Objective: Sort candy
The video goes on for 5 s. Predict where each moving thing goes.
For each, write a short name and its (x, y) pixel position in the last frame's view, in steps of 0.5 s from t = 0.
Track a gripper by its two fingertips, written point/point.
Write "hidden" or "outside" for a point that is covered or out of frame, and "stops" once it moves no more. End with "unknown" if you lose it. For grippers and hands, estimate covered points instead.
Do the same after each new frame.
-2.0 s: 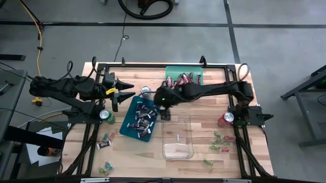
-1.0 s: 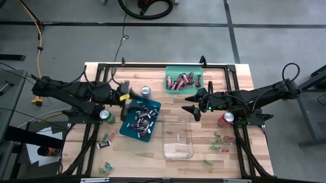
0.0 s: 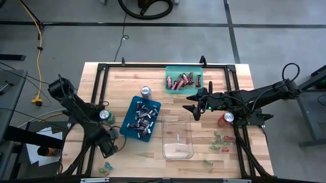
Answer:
dark wrapped candy bar: hidden hidden hidden (137, 126) hidden hidden hidden hidden (141, 120) stops
robot's left gripper: (103, 142)/(106, 148) (105, 142)/(107, 148) (113, 147)/(113, 147) (140, 126)/(140, 126) (141, 115)/(141, 115) (142, 117)/(142, 117) (141, 118)/(141, 120) (150, 107)/(151, 114) (154, 95)/(154, 102) stops
robot's right gripper: (183, 106)/(186, 99) (183, 107)/(187, 99) (184, 107)/(187, 99) (184, 107)/(188, 100) (184, 108)/(188, 101) (184, 107)/(188, 100) (184, 107)/(188, 100) (186, 112)/(189, 105) (202, 151)/(204, 144) (207, 163)/(210, 153) (208, 164)/(211, 156)

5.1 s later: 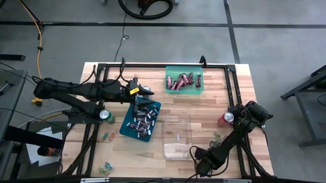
green wrapped candy: hidden hidden (181, 115) hidden hidden hidden (173, 133) stops
robot's left gripper: (154, 94)/(154, 102) (152, 88)/(153, 95) (152, 85)/(154, 92) (152, 82)/(153, 89) (152, 82)/(153, 89) (152, 82)/(153, 89) (152, 82)/(153, 89) (152, 96)/(152, 103) (122, 144)/(121, 152) (112, 165)/(109, 172) (113, 165)/(111, 169)
robot's right gripper: (209, 163)/(211, 158) (216, 138)/(216, 138) (190, 111)/(190, 111) (174, 126)/(174, 126) (176, 130)/(176, 130) (176, 134)/(175, 130) (180, 128)/(179, 120) (186, 112)/(188, 103) (190, 106)/(192, 97) (190, 103)/(193, 95) (190, 103)/(193, 95)

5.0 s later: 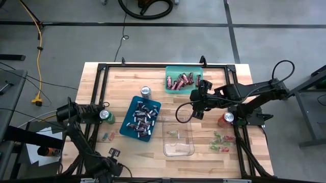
blue wrapped candy: hidden hidden (155, 120) (182, 117) hidden hidden hidden (179, 131) stops
robot's left gripper: (113, 165)/(111, 169) (122, 157)/(122, 157) (151, 119)/(151, 119) (182, 118)/(182, 118) (184, 125)/(184, 125) (180, 128)/(181, 128) (180, 122)/(181, 127) (165, 110)/(165, 116) (151, 108)/(152, 114) (148, 100)/(149, 107) (148, 100)/(149, 106)
robot's right gripper: (190, 103)/(193, 95) (190, 103)/(193, 95) (195, 108)/(197, 99) (202, 100)/(206, 92) (202, 100)/(205, 92) (202, 99)/(206, 91) (202, 99)/(206, 91) (201, 99)/(206, 91) (207, 120)/(210, 113) (213, 146)/(216, 140) (211, 151)/(214, 145)

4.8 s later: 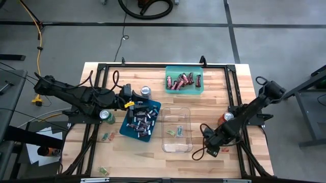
robot's left gripper: (148, 100)/(149, 106) (148, 100)/(149, 106) (148, 99)/(149, 106) (148, 99)/(149, 106) (148, 99)/(149, 105) (147, 97)/(149, 103) (147, 97)/(149, 103) (148, 96)/(149, 103) (145, 94)/(146, 101) (138, 93)/(138, 100) (149, 101)/(150, 107)
robot's right gripper: (213, 148)/(216, 142) (212, 150)/(215, 145) (205, 147)/(205, 147) (204, 140)/(204, 140) (210, 150)/(210, 149) (190, 135)/(190, 135) (174, 118)/(174, 118) (172, 124)/(172, 124) (173, 128)/(173, 123) (181, 121)/(182, 113) (203, 128)/(206, 120)

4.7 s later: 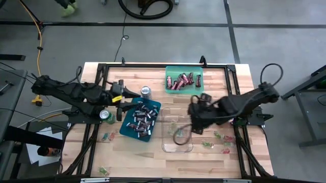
green wrapped candy: (103, 171) hidden hidden hidden hidden hidden hidden (172, 116) (181, 125) (181, 130) (182, 132)
robot's left gripper: (140, 96)/(141, 103) (156, 106)/(157, 112) (134, 154)/(133, 160) (106, 181)/outside (108, 170)/(104, 176) (110, 169)/(106, 175) (117, 163)/(117, 164) (152, 120)/(152, 120) (180, 123)/(180, 123) (181, 128)/(181, 130) (180, 122)/(180, 129)
robot's right gripper: (190, 117)/(192, 109) (205, 130)/(207, 124) (203, 131)/(205, 124) (202, 127)/(204, 121) stops

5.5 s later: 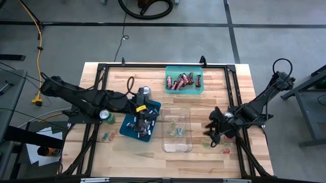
green wrapped candy: (208, 145) hidden hidden hidden hidden hidden hidden hidden (179, 120) (171, 121) hidden
robot's left gripper: (159, 107)/(159, 115) (158, 105)/(159, 113) (158, 106)/(158, 113) (149, 95)/(150, 103) stops
robot's right gripper: (203, 132)/(205, 127) (211, 148)/(213, 142) (212, 145)/(214, 140) (206, 127)/(206, 127) (204, 132)/(205, 131) (207, 139)/(214, 139) (207, 137)/(213, 137) (205, 130)/(205, 130) (187, 116)/(187, 116) (171, 124)/(171, 124) (171, 125)/(171, 125)

